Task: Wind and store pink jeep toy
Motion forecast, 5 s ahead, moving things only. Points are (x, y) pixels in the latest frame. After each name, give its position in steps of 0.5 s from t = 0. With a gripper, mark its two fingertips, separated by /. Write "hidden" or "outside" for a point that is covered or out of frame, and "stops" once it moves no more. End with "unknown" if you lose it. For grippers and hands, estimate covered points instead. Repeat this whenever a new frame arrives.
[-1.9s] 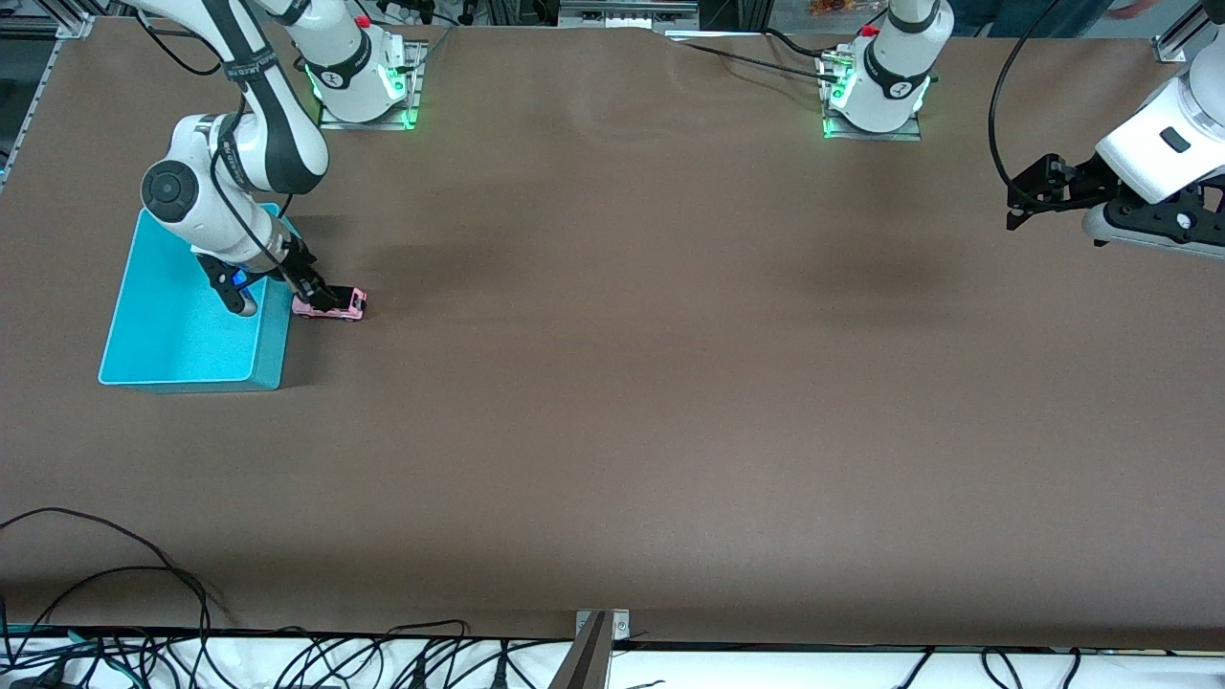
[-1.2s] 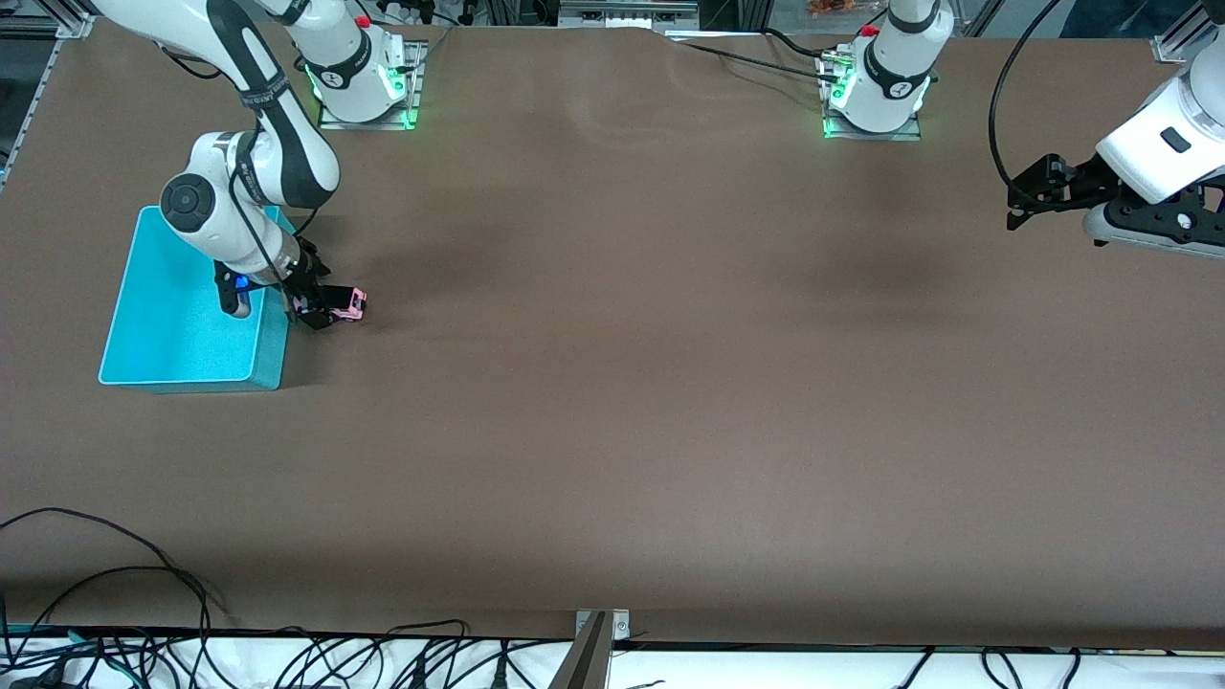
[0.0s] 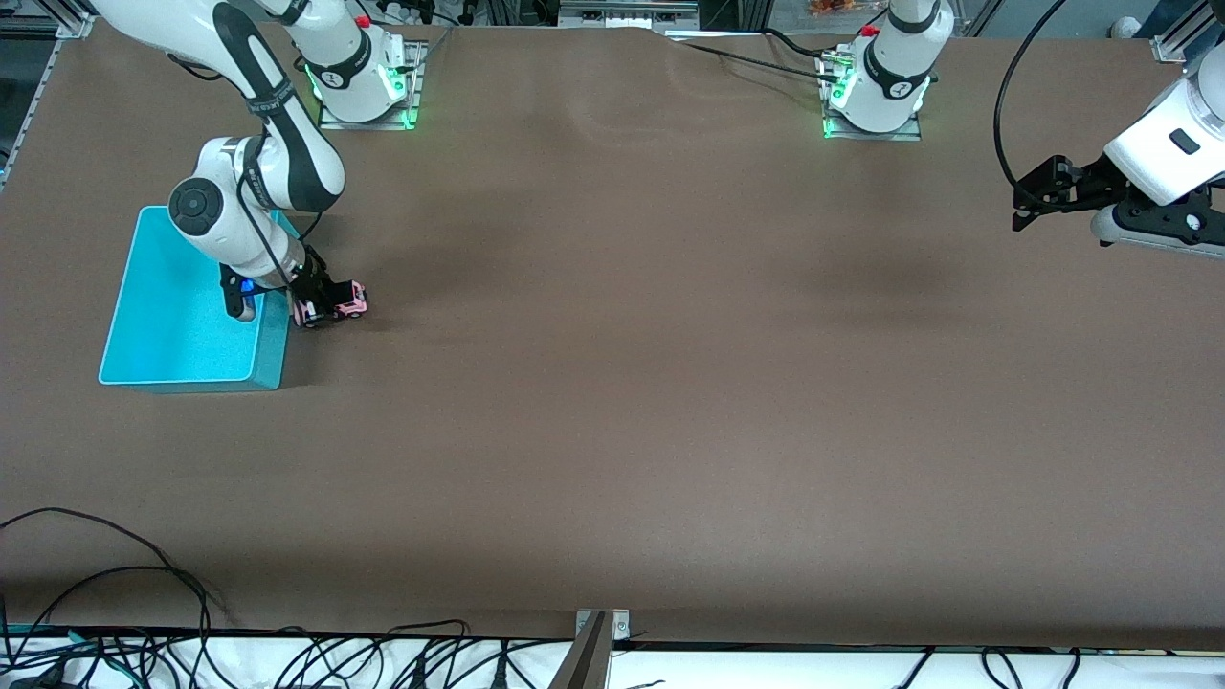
pink jeep toy: (329, 302) (325, 306) (320, 302) (291, 291) (253, 279) (224, 270) (212, 264) stops
robot's right gripper: (334, 293)/(339, 317) (330, 299)/(335, 322) (319, 288)/(332, 309) (278, 276)/(297, 293) (251, 267)/(272, 281) (206, 256)/(231, 266) (204, 252)/(231, 260) (191, 255)/(217, 262) (190, 255)/(216, 261) (187, 253)/(224, 263) (179, 250)/(227, 262)

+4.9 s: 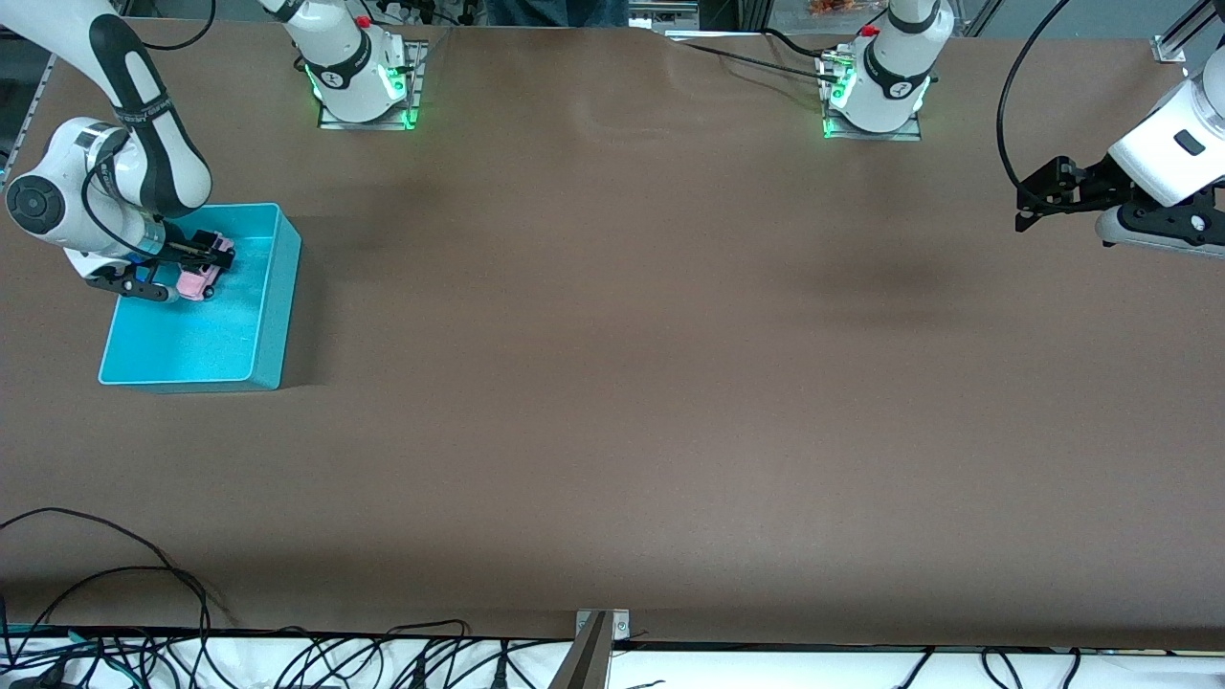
robot's right gripper: (179, 251)/(227, 262) (173, 248)/(223, 262) (155, 247)/(207, 265) (132, 231)/(188, 247) (91, 200)/(151, 214) (64, 187)/(128, 199) (53, 192)/(124, 199) (43, 203)/(116, 208) (47, 210)/(120, 214) (59, 219)/(133, 221) (73, 234)/(146, 234)

